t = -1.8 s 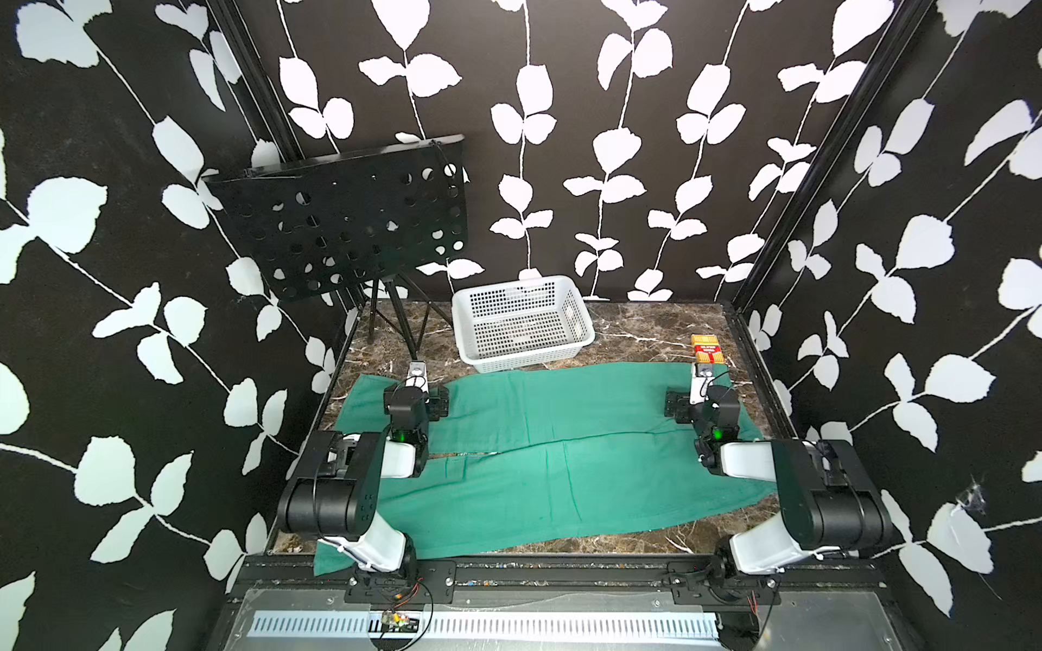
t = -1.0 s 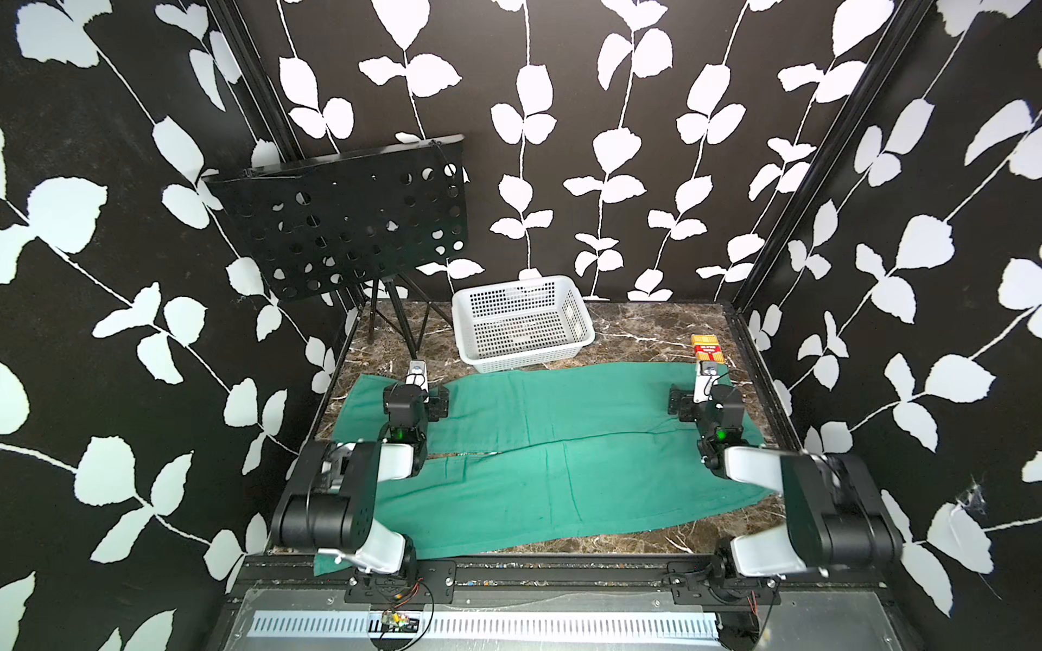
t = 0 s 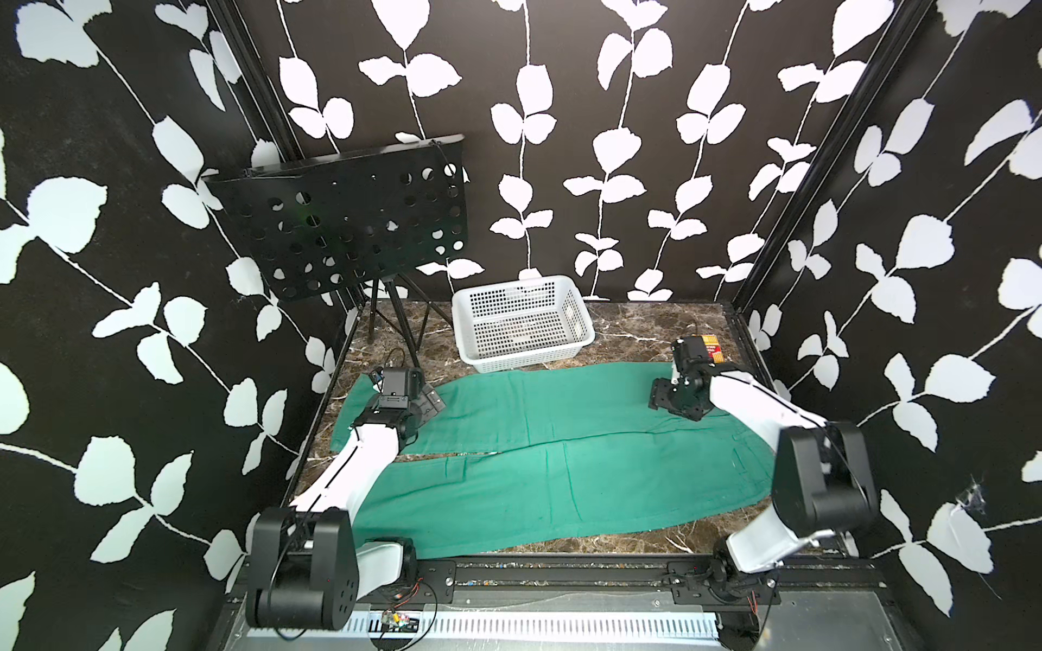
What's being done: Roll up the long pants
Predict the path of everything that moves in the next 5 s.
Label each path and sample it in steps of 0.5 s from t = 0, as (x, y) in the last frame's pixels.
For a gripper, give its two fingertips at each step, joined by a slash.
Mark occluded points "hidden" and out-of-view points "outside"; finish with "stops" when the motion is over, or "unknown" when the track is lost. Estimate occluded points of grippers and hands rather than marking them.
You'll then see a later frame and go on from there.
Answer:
green long pants: (541, 459) (541, 459) (552, 452) (552, 452) (560, 446) stops
robot's left gripper: (398, 422)/(432, 398) (418, 423)/(445, 396) (417, 416)/(444, 389) (404, 479)/(428, 441) (398, 460)/(420, 424) (383, 505)/(399, 467) (397, 541)/(408, 504) (401, 522)/(402, 521) (389, 502)/(389, 501) stops
robot's right gripper: (652, 397)/(678, 406) (653, 397)/(675, 402) (665, 378)/(691, 386) (635, 396)/(663, 401) (638, 396)/(667, 402) (642, 402)/(671, 408) (643, 406)/(672, 412) (675, 412)/(703, 423) (747, 459)/(765, 478) (760, 495)/(770, 516) (759, 488)/(759, 488)

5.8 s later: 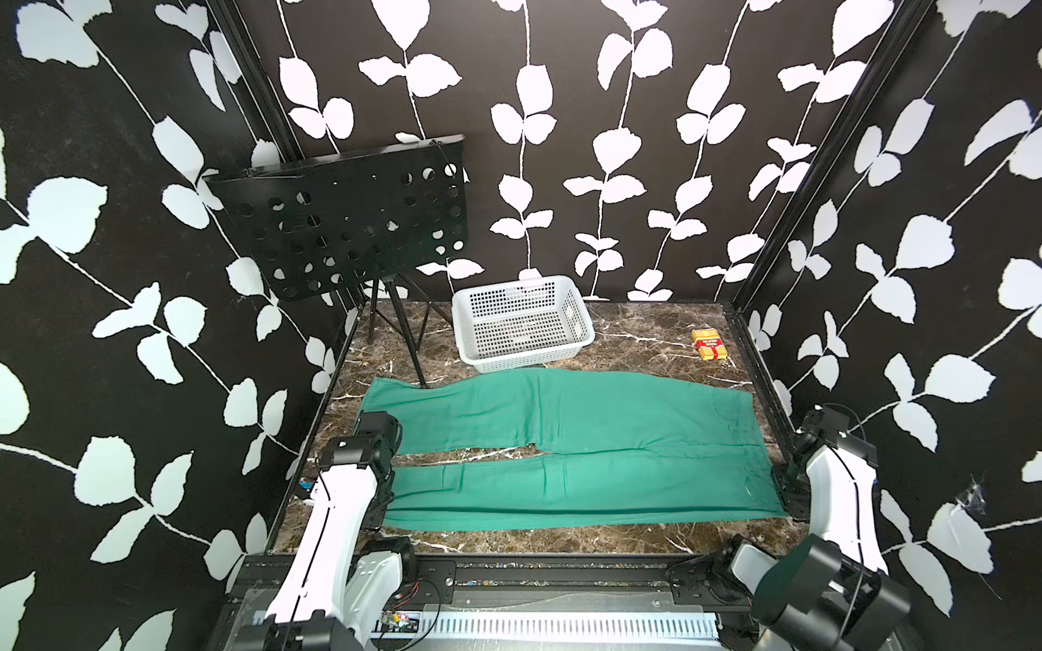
green long pants: (565, 452) (563, 448) (561, 444) (560, 443) (560, 443) (560, 443) (563, 438) (561, 428) (561, 421) stops
robot's left gripper: (367, 516)/(367, 515) (355, 453)/(355, 453) (367, 433)/(368, 433) (375, 457)/(375, 457) (377, 463)/(377, 462) (373, 465)/(373, 464) (351, 463)/(351, 462) (354, 429)/(355, 428) (374, 391)/(375, 390) (382, 386)/(388, 380) (360, 379)/(375, 364)
robot's right gripper: (794, 510)/(794, 510) (808, 449)/(808, 449) (773, 413)/(788, 440) (765, 470)/(785, 515) (748, 485)/(756, 515) (755, 501)/(756, 502) (793, 487)/(793, 488) (786, 436)/(786, 437) (762, 387)/(762, 388) (742, 370)/(744, 374) (736, 337)/(749, 358)

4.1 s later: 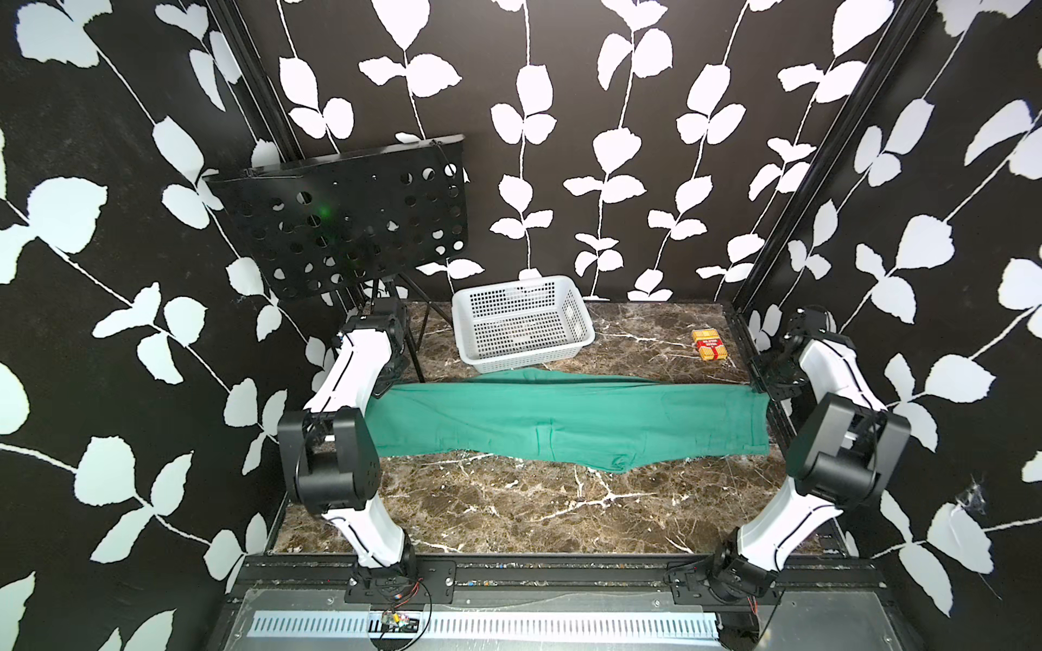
green long pants: (560, 420) (558, 417) (557, 415) (557, 415) (557, 415) (557, 415) (548, 419) (536, 425) stops
robot's left gripper: (377, 386)/(378, 386) (376, 387)/(389, 376) (358, 390)/(370, 376) (372, 449)/(382, 436) (380, 453)/(391, 435) (374, 446)/(385, 428) (354, 456)/(364, 436) (341, 469)/(353, 447) stops
robot's right gripper: (757, 384)/(757, 384) (742, 363)/(746, 375) (723, 335)/(737, 352) (640, 395)/(660, 403) (655, 399)/(676, 408) (664, 403)/(685, 414) (685, 399)/(705, 414) (652, 413)/(672, 423) (652, 437)/(673, 447) (593, 446)/(609, 442) (607, 462)/(607, 462)

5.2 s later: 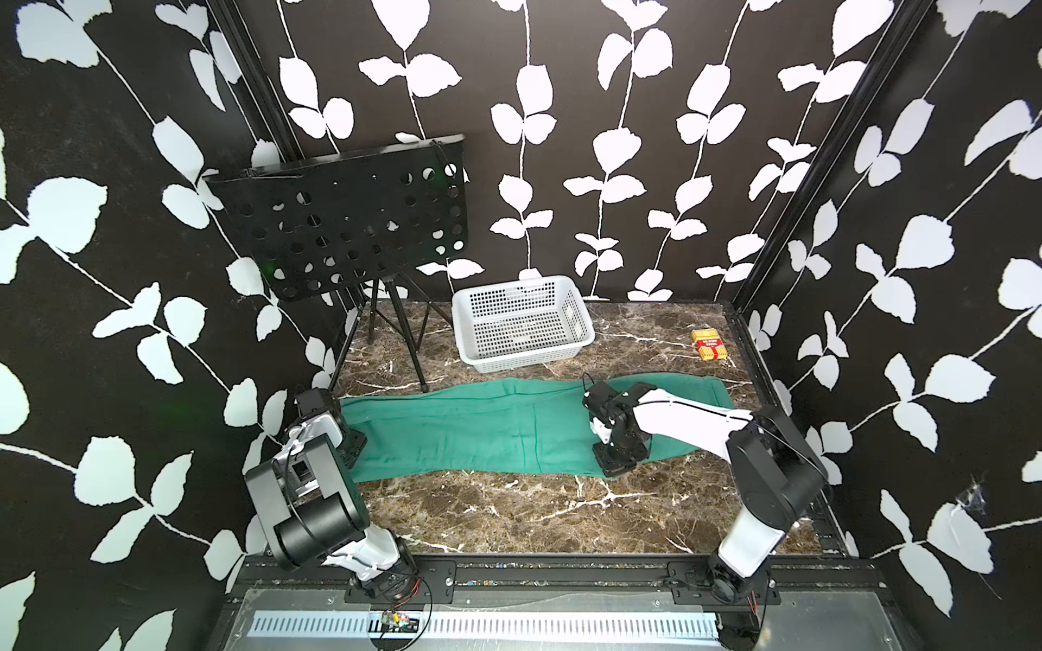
robot's left gripper: (342, 475)/(353, 453) (342, 477)/(353, 454) (332, 486)/(345, 462) (370, 434)/(379, 414) (375, 422)/(383, 398) (371, 400)/(377, 376) (373, 377)/(378, 355) (364, 398)/(370, 373) (371, 436)/(380, 408) (371, 450)/(381, 422) (371, 450)/(382, 421)
robot's right gripper: (612, 473)/(612, 473) (606, 480)/(628, 474) (615, 426)/(633, 427) (644, 407)/(663, 413) (646, 398)/(663, 404) (652, 394)/(669, 402) (641, 391)/(657, 398) (544, 431)/(554, 422) (517, 421)/(524, 413) (511, 389)/(521, 380) (525, 385)/(540, 375)

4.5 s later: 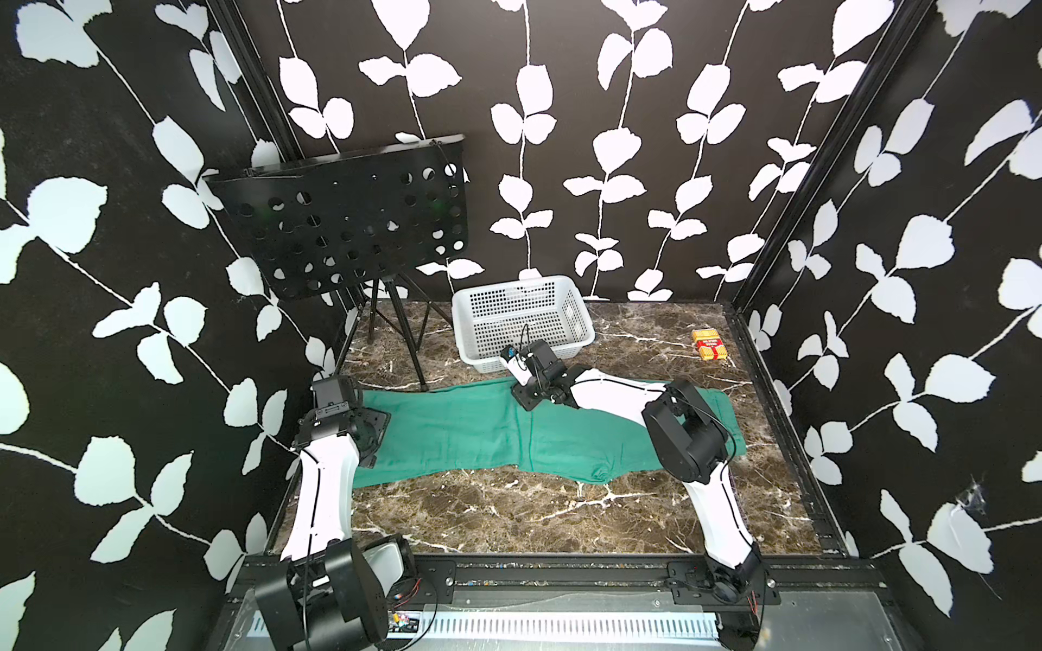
green long pants: (536, 431) (536, 430) (536, 429) (537, 428) (537, 428) (537, 428) (539, 433) (542, 438) (544, 439) (544, 439) (562, 446)
robot's left gripper: (371, 450)/(381, 422) (371, 450)/(382, 421) (387, 440)/(399, 414) (350, 460)/(359, 433) (349, 478)/(355, 454) (349, 477)/(356, 453) (335, 479)/(341, 455) (326, 478)/(332, 453) (319, 484)/(331, 455) (376, 445)/(387, 421) (357, 485)/(367, 459)
robot's right gripper: (511, 389)/(521, 380) (525, 385)/(540, 375) (635, 410)/(652, 414) (656, 414)/(673, 421) (649, 402)/(667, 409) (665, 403)/(685, 411) (681, 411)/(701, 423) (692, 414)/(712, 428) (680, 416)/(701, 427) (687, 436)/(706, 447) (709, 438)/(729, 452)

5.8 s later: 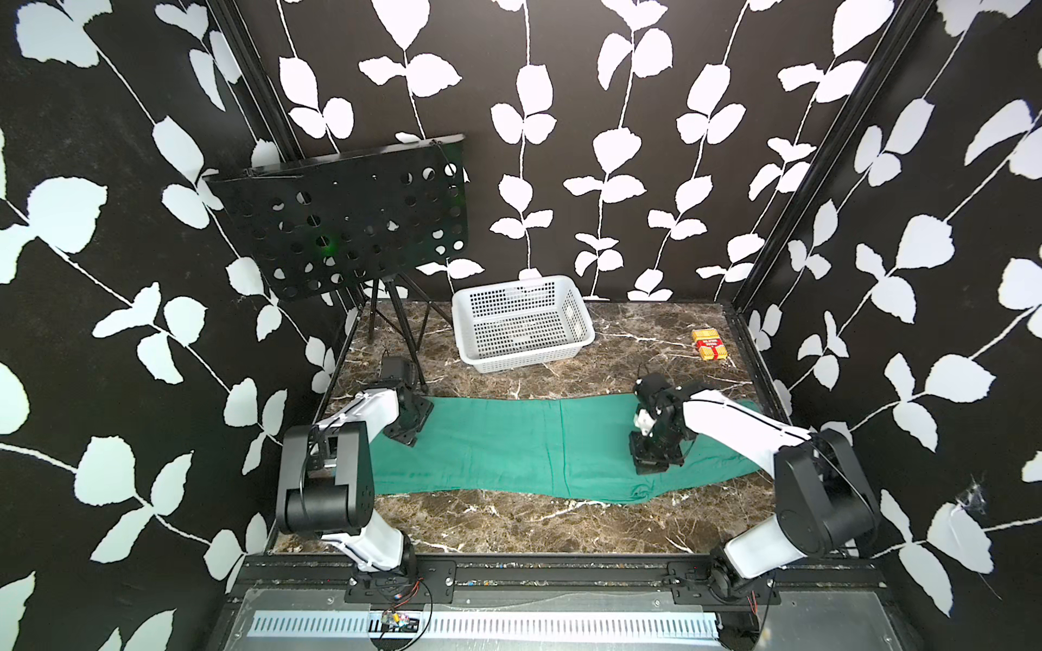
robot's left gripper: (413, 437)/(424, 414) (396, 458)/(407, 435) (432, 410)/(445, 389) (433, 425)/(444, 404) (428, 432)/(442, 410) (413, 420)/(427, 399) (355, 447)/(366, 421) (333, 502)/(341, 471) (330, 491)/(335, 477) (321, 470)/(321, 469) (373, 404)/(373, 403)
robot's right gripper: (636, 470)/(640, 471) (639, 477)/(659, 480) (713, 412)/(732, 425) (728, 426)/(748, 443) (717, 440)/(738, 455) (701, 423)/(720, 437) (703, 408)/(725, 425) (701, 410)/(723, 427) (703, 413)/(726, 431) (702, 412)/(724, 428) (685, 406)/(709, 419)

